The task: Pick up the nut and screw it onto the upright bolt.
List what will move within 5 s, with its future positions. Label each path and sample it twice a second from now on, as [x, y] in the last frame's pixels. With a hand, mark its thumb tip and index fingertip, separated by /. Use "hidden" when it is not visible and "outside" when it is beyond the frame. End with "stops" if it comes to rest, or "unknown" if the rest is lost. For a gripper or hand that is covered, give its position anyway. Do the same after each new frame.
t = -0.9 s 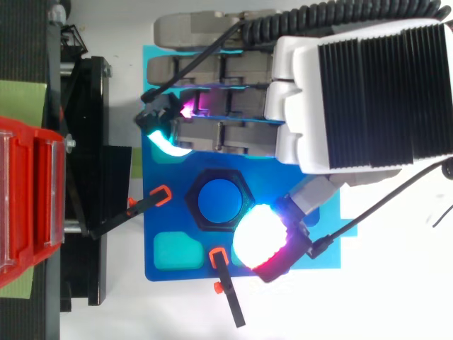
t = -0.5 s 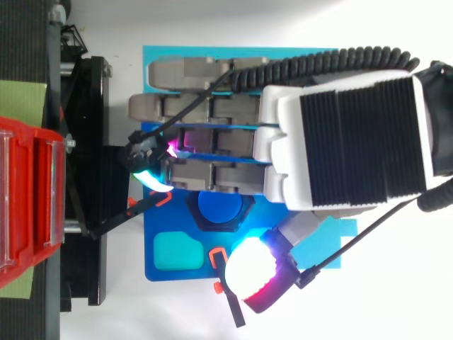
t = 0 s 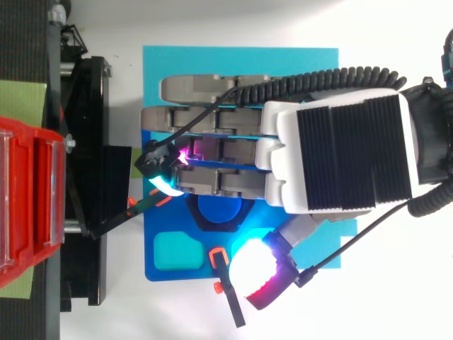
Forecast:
five-fingered robot hand: [247, 266]/[170, 181] [251, 255]/[178, 176] [256, 243]/[196, 164] [257, 237]/[195, 155] [255, 234]/[180, 148] [250, 238]/[167, 148] [235, 265]/[157, 179] [229, 275]/[158, 195] [234, 263]/[169, 189] [238, 256]/[173, 183] [239, 250]/[179, 178]

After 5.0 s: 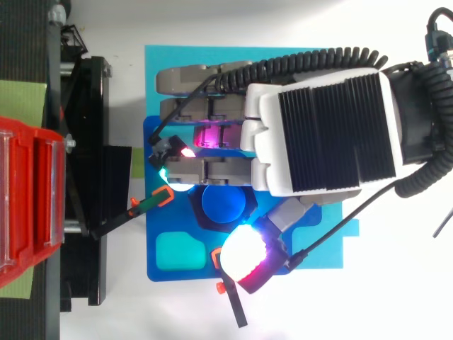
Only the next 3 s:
five-fingered robot hand: [239, 250]/[179, 178] [241, 239]/[184, 171] [251, 221]/[190, 143] [281, 194]/[215, 108] [318, 170]/[247, 80] outside [430, 39]/[382, 0]

